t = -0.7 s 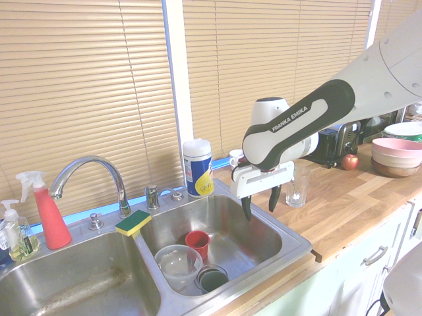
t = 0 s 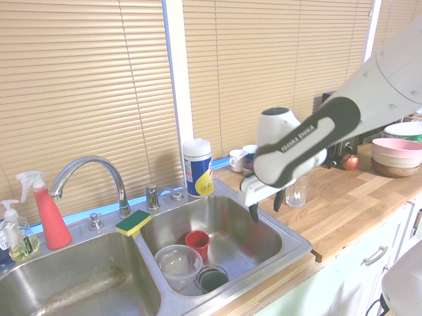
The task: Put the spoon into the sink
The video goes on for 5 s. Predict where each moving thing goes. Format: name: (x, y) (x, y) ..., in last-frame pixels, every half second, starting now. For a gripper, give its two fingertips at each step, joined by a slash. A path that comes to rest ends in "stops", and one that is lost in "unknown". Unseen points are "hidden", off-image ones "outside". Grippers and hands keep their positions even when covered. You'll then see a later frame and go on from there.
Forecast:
robot gripper: (256, 222)/(276, 211) (255, 205)/(275, 196) (256, 187)/(275, 180) (266, 169)/(281, 165) (278, 166)/(288, 162) (286, 172)/(294, 167) (283, 171)/(291, 166) (278, 163)/(286, 159) (280, 166)/(288, 161) (282, 167)/(287, 164) (284, 167)/(287, 165)

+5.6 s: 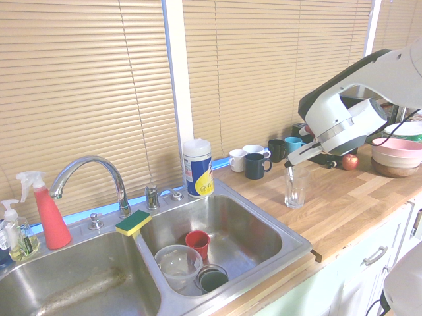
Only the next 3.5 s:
metal spoon: (293, 182) (299, 169) (300, 155) (281, 155) (246, 184) (241, 220) hidden hidden
robot gripper: (285, 166)/(287, 165) (293, 152)/(295, 151) (296, 135)/(298, 134) (275, 134)/(278, 133) (239, 169)/(242, 167) (233, 205)/(236, 204) (236, 227)/(239, 225) (230, 231)/(240, 227)

